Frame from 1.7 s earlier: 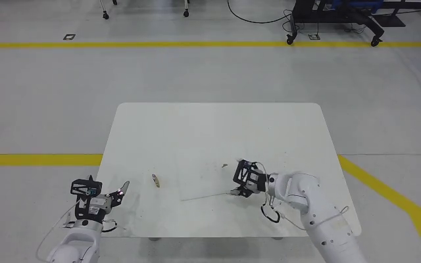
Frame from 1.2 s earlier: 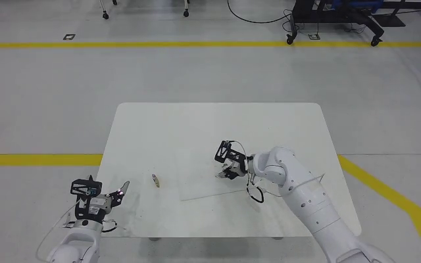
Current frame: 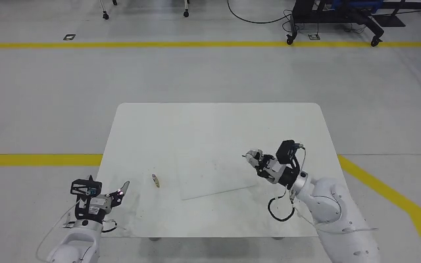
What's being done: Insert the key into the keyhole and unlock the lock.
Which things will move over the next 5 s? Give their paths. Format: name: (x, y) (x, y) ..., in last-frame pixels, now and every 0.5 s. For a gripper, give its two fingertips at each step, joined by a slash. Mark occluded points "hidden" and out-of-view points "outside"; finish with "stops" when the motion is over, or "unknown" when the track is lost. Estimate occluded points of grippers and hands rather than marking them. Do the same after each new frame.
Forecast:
small silver key: (246, 156) (256, 162) (253, 165) (247, 164) (240, 166) (229, 171) (217, 177) (215, 180) (214, 182) (215, 179) (216, 175)
robot's left gripper: (88, 178)/(131, 183) (88, 178)/(131, 183) (108, 174)/(147, 185) (161, 172)/(182, 192) (176, 178)/(164, 181) (199, 175)/(189, 168) (210, 176)/(209, 174) (211, 176)/(211, 176) (212, 179)/(212, 177) (214, 177)/(214, 177) (212, 173)/(212, 173)
robot's right gripper: (245, 155)/(245, 155) (260, 162)/(261, 162) (255, 163)/(255, 163) (248, 160)/(248, 160) (233, 164)/(233, 164) (214, 175)/(214, 175) (213, 174)/(213, 174) (214, 177)/(214, 177) (213, 179)/(213, 179) (213, 176)/(213, 176) (220, 170)/(221, 172)

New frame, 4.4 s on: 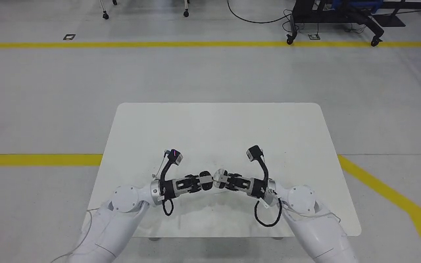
small silver key: (214, 180) (216, 176) (216, 173) (216, 170) (232, 153) stops
brass padlock: (156, 181) hidden hidden hidden (156, 181) (156, 181) (157, 180) (162, 179) (161, 170) (165, 161) (183, 165)
robot's left gripper: (214, 178)/(214, 178) (213, 174)/(213, 173) (212, 172)/(212, 171) (211, 170)/(209, 166) (121, 174)/(124, 177) (129, 185)/(157, 182) (145, 179)/(169, 176) (160, 178)/(161, 178) (160, 164)/(161, 164) (158, 158)/(158, 158) (181, 163)/(181, 163)
robot's right gripper: (213, 177)/(213, 177) (219, 170)/(220, 172) (217, 173)/(217, 173) (220, 170)/(220, 170) (235, 154)/(235, 154) stops

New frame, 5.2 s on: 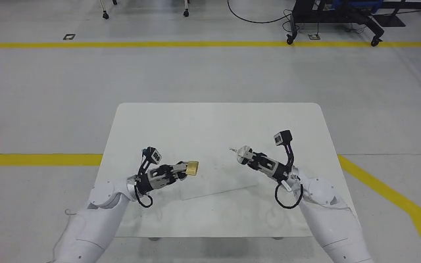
small silver key: (235, 151) (239, 129) (229, 142) (242, 141) (245, 139) (243, 139) (239, 140) (236, 140) stops
brass padlock: (189, 168) (226, 161) (225, 155) (214, 155) (212, 153) (215, 147) (219, 140) (222, 134) (224, 133) stops
robot's left gripper: (188, 166)/(188, 166) (226, 162)/(225, 161) (227, 154)/(227, 154) (220, 147)/(219, 147) (221, 150)/(221, 149) (218, 132)/(218, 132) (224, 131)/(224, 131) (225, 128)/(225, 128) (228, 126)/(228, 126) stops
robot's right gripper: (238, 151)/(238, 151) (243, 130)/(243, 130) (233, 143)/(233, 143) (245, 145)/(244, 145) (247, 144)/(247, 144) (239, 145)/(239, 145) (235, 145)/(235, 145) (238, 143)/(238, 143) (234, 145)/(234, 145) stops

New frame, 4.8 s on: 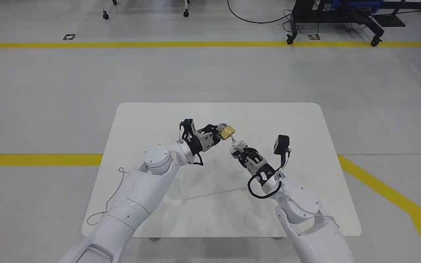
small silver key: (233, 139) (234, 139) (234, 141) (230, 156) (227, 168) (228, 166) (227, 166) (227, 163) (228, 157) (228, 154) (229, 151)
brass padlock: (226, 131) (226, 131) (226, 131) (225, 145) (225, 156) (223, 156) (221, 155) (220, 152) (218, 145) (219, 143) (220, 140)
robot's left gripper: (228, 126)/(228, 126) (228, 127)/(228, 127) (227, 128)/(227, 127) (222, 149)/(222, 149) (229, 153)/(229, 153) (227, 153)/(227, 153) (226, 152)/(226, 152) (225, 150)/(225, 150) (222, 142)/(222, 142) (216, 131)/(216, 131) (223, 133)/(223, 132)
robot's right gripper: (234, 142)/(233, 142) (234, 143)/(234, 143) (231, 144)/(231, 144) (231, 172)/(231, 172) (226, 173)/(226, 173) (227, 170)/(227, 170) (226, 170)/(226, 170) (227, 164)/(227, 164) (229, 158)/(229, 159) (237, 151)/(237, 151) (233, 151)/(233, 151)

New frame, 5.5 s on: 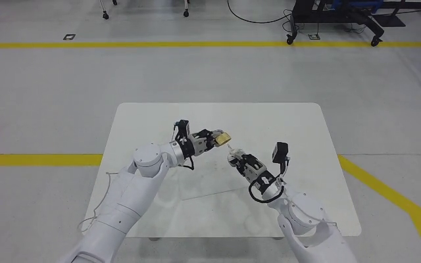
small silver key: (230, 149) (230, 146) (230, 145) (230, 143) (228, 142) (227, 141) (230, 142) (229, 153) (228, 161) (227, 164) (227, 167)
brass padlock: (222, 137) (224, 136) (223, 135) (222, 134) (222, 132) (223, 131) (224, 132) (221, 140) (223, 148) (224, 152) (224, 156)
robot's left gripper: (224, 133)/(224, 133) (226, 133)/(226, 132) (226, 131)/(226, 131) (225, 129)/(225, 129) (225, 127)/(225, 127) (226, 127)/(226, 126) (226, 129)/(226, 129) (222, 138)/(222, 138) (226, 145)/(226, 145) (227, 151)/(227, 150) (227, 153)/(227, 153)
robot's right gripper: (231, 150)/(231, 150) (231, 147)/(231, 147) (232, 144)/(232, 145) (232, 143)/(232, 143) (231, 141)/(231, 141) (227, 141)/(228, 142) (227, 141)/(227, 142) (227, 159)/(227, 160) (225, 163)/(225, 164) (227, 167)/(227, 167) (226, 171)/(226, 171)

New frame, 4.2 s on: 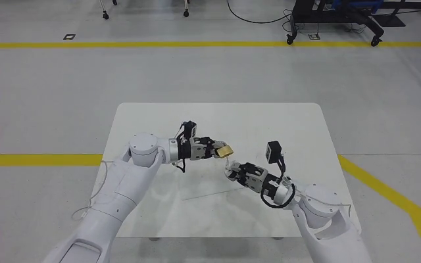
small silver key: (228, 162) (227, 165) (227, 168) (227, 171) (224, 170) (225, 168) (231, 160) (231, 156) (231, 156) (230, 162) (227, 162)
brass padlock: (224, 150) (224, 153) (224, 157) (222, 160) (220, 154) (220, 154) (210, 147) (218, 145) (218, 145) (221, 150) (223, 152)
robot's left gripper: (226, 147)/(226, 146) (227, 151)/(227, 151) (226, 154)/(226, 154) (226, 156)/(227, 156) (225, 150)/(225, 150) (225, 150)/(225, 150) (214, 143)/(214, 143) (223, 142)/(223, 142) (223, 142)/(223, 142) (225, 148)/(225, 147) (228, 150)/(228, 149)
robot's right gripper: (226, 165)/(226, 165) (227, 169)/(227, 169) (225, 172)/(225, 172) (225, 173)/(225, 173) (226, 171)/(226, 171) (226, 170)/(226, 170) (232, 162)/(232, 162) (231, 157)/(231, 158) (231, 157)/(231, 158) (230, 163)/(230, 163) (227, 164)/(227, 164)

